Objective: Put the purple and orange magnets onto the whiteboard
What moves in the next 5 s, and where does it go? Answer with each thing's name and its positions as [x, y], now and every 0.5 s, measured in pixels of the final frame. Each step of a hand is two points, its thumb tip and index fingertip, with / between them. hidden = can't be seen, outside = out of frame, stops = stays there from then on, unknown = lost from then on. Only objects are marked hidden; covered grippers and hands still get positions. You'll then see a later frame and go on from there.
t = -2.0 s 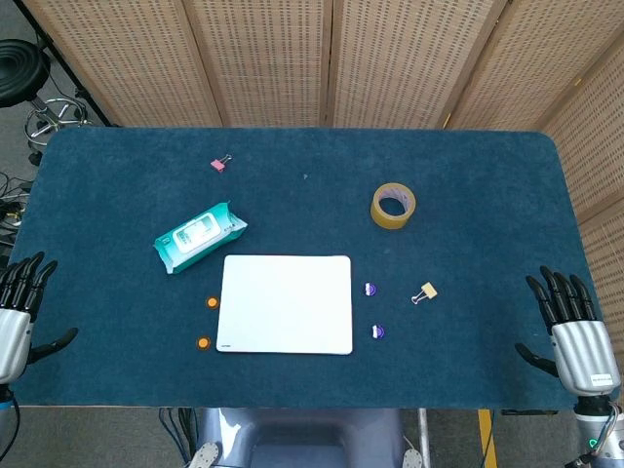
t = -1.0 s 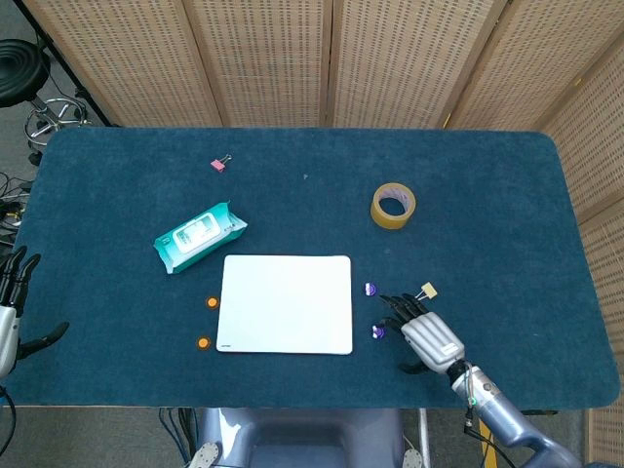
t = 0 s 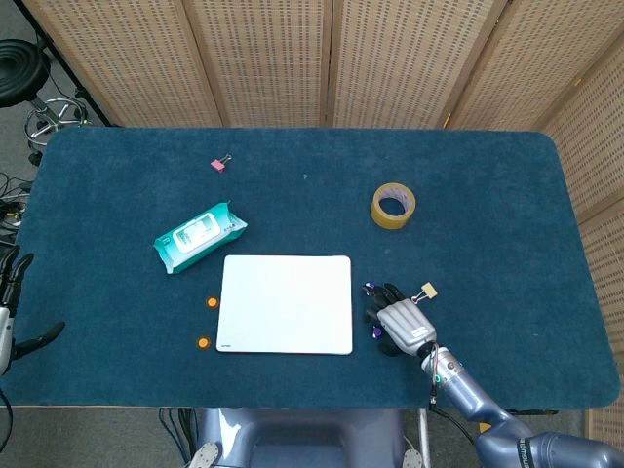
purple magnet: [378, 331] [378, 331] [377, 331] [341, 330] [299, 337] stops
left robot hand: [63, 324]/[32, 255] [63, 323]/[31, 255] [62, 323]/[30, 254] [64, 324]/[33, 255] [62, 324]/[30, 255] [60, 324]/[27, 254] [60, 324]/[27, 254] [58, 322]/[24, 253] [56, 321]/[21, 251] stops
right robot hand: [379, 345]/[367, 320] [379, 341]/[370, 322] [378, 339]/[371, 323] [345, 337]/[333, 322] [304, 345]/[292, 331] [306, 343]/[290, 323] [319, 330]/[292, 290] [357, 305]/[337, 269] [373, 302]/[359, 272] [372, 299]/[362, 278] [369, 297]/[363, 281]

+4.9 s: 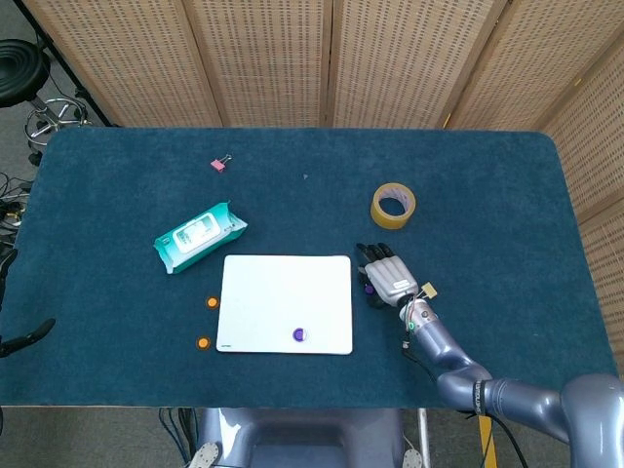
purple magnet: [371, 289] [370, 288] [348, 297] [315, 310] [298, 316] stops
left robot hand: [54, 320]/[17, 250] [53, 319]/[15, 250] [54, 320]/[17, 250] [52, 321]/[14, 251] [49, 321]/[10, 252] [48, 320]/[8, 252] [46, 319]/[6, 252] [52, 322]/[15, 252] [97, 333]/[92, 267] [147, 355]/[163, 303] [179, 361]/[196, 318]
right robot hand: [370, 297]/[363, 281] [369, 297]/[363, 281] [348, 306]/[341, 291] [315, 320]/[307, 305] [298, 325]/[291, 311] [299, 322]/[292, 309] [301, 323]/[292, 307] [309, 309]/[294, 287] [387, 311]/[365, 256] [466, 343]/[457, 275] [503, 363]/[509, 292]

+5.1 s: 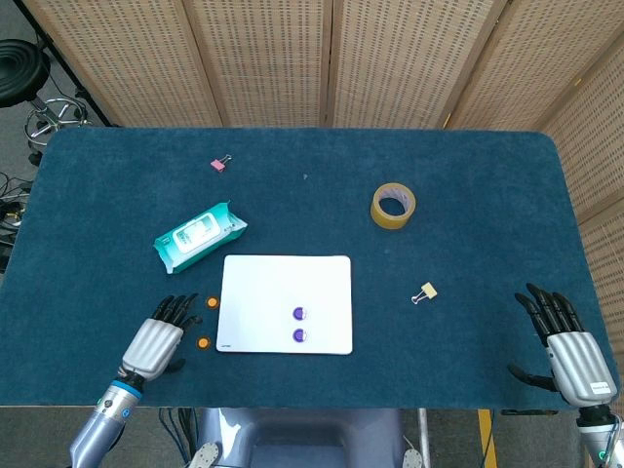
orange magnet: [203, 342] [203, 342] [203, 342] [202, 341] [201, 339] [217, 335] [247, 332] stops
left robot hand: [184, 362]/[201, 320] [195, 356]/[208, 327] [202, 353]/[212, 330] [201, 351]/[209, 332] [200, 348]/[207, 332] [216, 344]/[223, 327] [244, 340]/[253, 325] [242, 342]/[252, 327] [240, 346]/[252, 325] [224, 329]/[235, 305] [200, 306]/[209, 280]

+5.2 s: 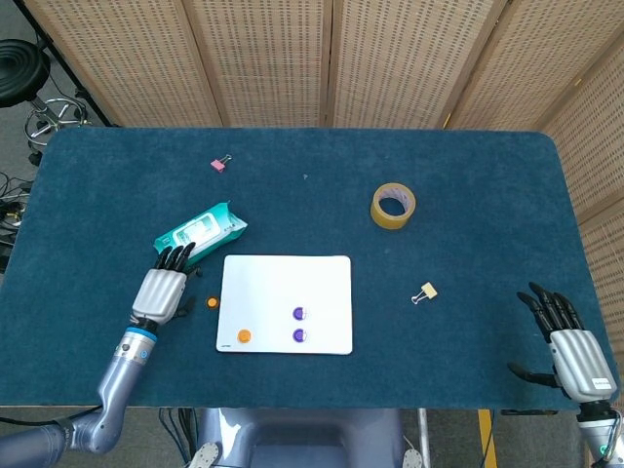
orange magnet: [213, 302] [213, 302] [213, 302] [213, 302] [211, 302] [215, 302] [232, 305] [244, 313] stops
left robot hand: [193, 299]/[201, 274] [204, 310]/[211, 286] [207, 313]/[215, 294] [211, 311]/[218, 295] [210, 310]/[216, 295] [213, 310]/[221, 295] [229, 314]/[238, 298] [240, 322]/[249, 306] [240, 323]/[249, 307] [241, 325]/[249, 308] [239, 325]/[250, 301]

